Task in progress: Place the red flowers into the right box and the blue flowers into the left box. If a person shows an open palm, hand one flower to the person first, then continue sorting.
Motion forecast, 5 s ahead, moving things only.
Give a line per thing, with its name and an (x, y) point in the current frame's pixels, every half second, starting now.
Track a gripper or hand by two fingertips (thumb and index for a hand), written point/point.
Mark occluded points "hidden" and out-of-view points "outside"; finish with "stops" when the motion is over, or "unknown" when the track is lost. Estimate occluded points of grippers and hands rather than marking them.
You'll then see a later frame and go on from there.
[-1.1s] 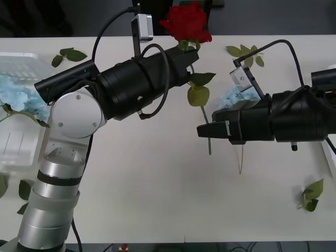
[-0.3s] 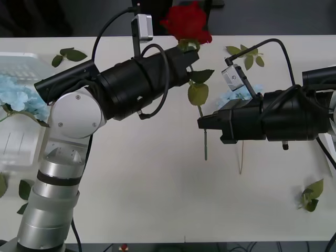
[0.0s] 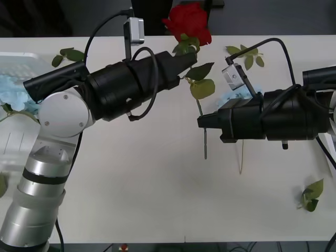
red rose: (193, 74) (242, 66) (330, 46) hidden hidden hidden hidden hidden hidden hidden hidden
blue hydrangea: (245, 119) (245, 119) (245, 119) (245, 119) (245, 119) (245, 119) (245, 119) (245, 119) (245, 119) (245, 119) (247, 106)
human hand: outside outside outside outside outside outside outside (136, 54)/(159, 67) (140, 88)/(159, 102) (139, 92)/(156, 105) (142, 92)/(160, 105)
robot's left gripper: (193, 56)/(180, 59) (159, 91)/(140, 85) (130, 106)/(116, 87) (105, 104)/(94, 83) stops
robot's right gripper: (198, 121)/(198, 120) (244, 106)/(244, 106) outside outside outside outside (288, 115)/(316, 121) (240, 133)/(268, 136) (229, 138)/(256, 139) (237, 137)/(245, 137) (241, 136)/(242, 136)

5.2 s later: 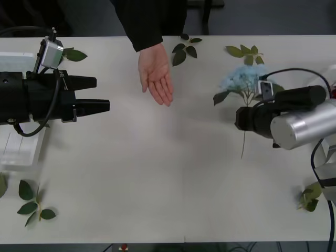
blue hydrangea: (248, 101) (243, 30) (228, 24) (212, 18) (200, 13) hidden hidden hidden hidden hidden hidden
human hand: (144, 92)/(161, 104) (148, 92)/(164, 104) (167, 79)/(180, 94) (187, 67)/(195, 83) (203, 57)/(207, 75) outside outside outside outside outside outside
robot's left gripper: (107, 104)/(96, 83) (107, 104)/(96, 83) (107, 104)/(96, 83) (110, 103)/(99, 83) (110, 103)/(99, 83) (110, 103)/(99, 83) (110, 103)/(99, 83) (103, 116)/(94, 94) (93, 131)/(87, 102) (80, 133)/(77, 103) (81, 129)/(77, 99)
robot's right gripper: (243, 118)/(243, 118) (235, 51)/(235, 51) (202, 23)/(202, 23) (202, 21)/(210, 17) (188, 28)/(223, 11) (193, 30)/(228, 13) (233, 63)/(266, 36) (241, 91)/(265, 58) (271, 104)/(286, 65) (296, 112)/(303, 76) (304, 116)/(309, 80)

